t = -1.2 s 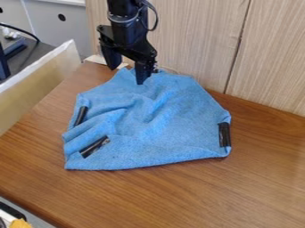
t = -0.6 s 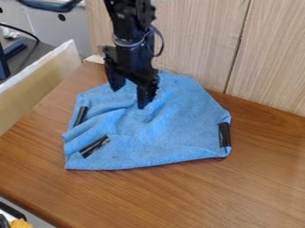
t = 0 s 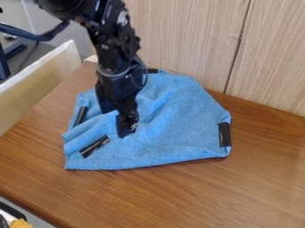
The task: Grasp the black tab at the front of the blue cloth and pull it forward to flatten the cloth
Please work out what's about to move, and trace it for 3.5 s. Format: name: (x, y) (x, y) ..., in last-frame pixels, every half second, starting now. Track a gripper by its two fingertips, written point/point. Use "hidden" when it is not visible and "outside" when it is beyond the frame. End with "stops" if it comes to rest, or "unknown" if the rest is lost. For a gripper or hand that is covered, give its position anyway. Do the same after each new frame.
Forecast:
blue cloth with black tabs: (147, 124) (147, 124) (147, 124) (147, 124) (143, 129) (139, 134) (136, 139) (135, 142)
black robot gripper: (107, 113)/(122, 137) (107, 127)/(118, 152) (109, 143)/(115, 158) (112, 146)/(114, 150) (113, 157)/(115, 161) (114, 174)/(116, 178) (114, 187)/(117, 193) (113, 197)/(116, 207)

